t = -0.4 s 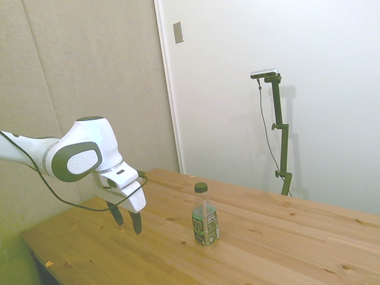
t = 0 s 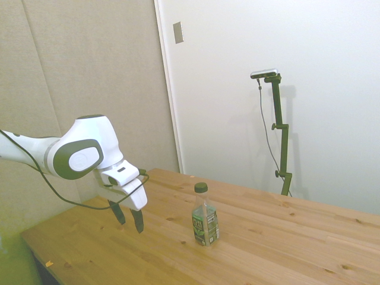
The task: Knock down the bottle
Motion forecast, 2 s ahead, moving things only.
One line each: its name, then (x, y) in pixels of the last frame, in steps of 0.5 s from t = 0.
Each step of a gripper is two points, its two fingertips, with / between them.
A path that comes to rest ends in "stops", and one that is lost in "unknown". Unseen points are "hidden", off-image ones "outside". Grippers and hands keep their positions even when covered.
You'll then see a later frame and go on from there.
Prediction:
plastic bottle with green label: (205, 219) (205, 219) (205, 219) (205, 219) (217, 212)
gripper: (140, 227)/(125, 219) (161, 214)/(147, 208) (180, 212)/(174, 209) (191, 193)/(191, 193) (215, 187)/(215, 187)

